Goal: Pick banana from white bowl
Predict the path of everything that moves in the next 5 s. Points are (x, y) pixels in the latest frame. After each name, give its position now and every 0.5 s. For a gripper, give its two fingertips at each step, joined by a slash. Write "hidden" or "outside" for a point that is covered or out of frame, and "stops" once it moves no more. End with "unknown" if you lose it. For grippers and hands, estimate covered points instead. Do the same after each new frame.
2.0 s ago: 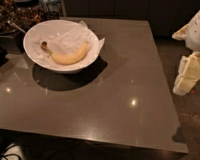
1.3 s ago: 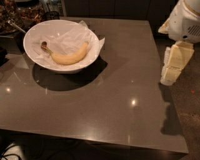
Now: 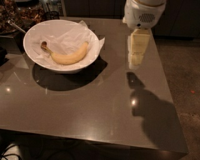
robot gripper: (133, 68)/(123, 21) (115, 58)/(106, 16) (102, 52)/(95, 14) (93, 47)/(86, 13) (84, 43)/(77, 12) (78, 42)/(72, 20) (73, 41)/(67, 28) (72, 45)/(67, 34) (73, 49)/(68, 39) (75, 53)/(69, 43) (75, 56)/(70, 47)

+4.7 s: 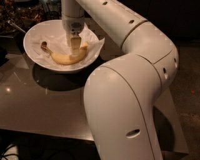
yellow banana: (67, 56) (67, 56) (67, 56) (67, 56) (68, 56) (68, 56) (68, 57) (68, 57) (67, 53) (65, 49) (63, 48)
robot gripper: (75, 54)/(70, 45) (76, 57)/(70, 48) (76, 60)/(71, 51) (77, 62)/(72, 53) (78, 64)/(73, 54) (78, 65)/(74, 56) (78, 64)/(74, 57) (78, 63)/(75, 56) (78, 60)/(74, 52) (77, 57)/(73, 49) (77, 55)/(73, 47)

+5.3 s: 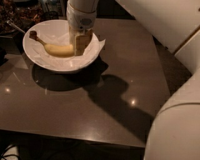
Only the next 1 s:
yellow banana: (65, 47) (68, 50) (70, 56)
robot gripper: (79, 55)/(74, 46) (82, 60)/(77, 50) (84, 68)/(80, 55)

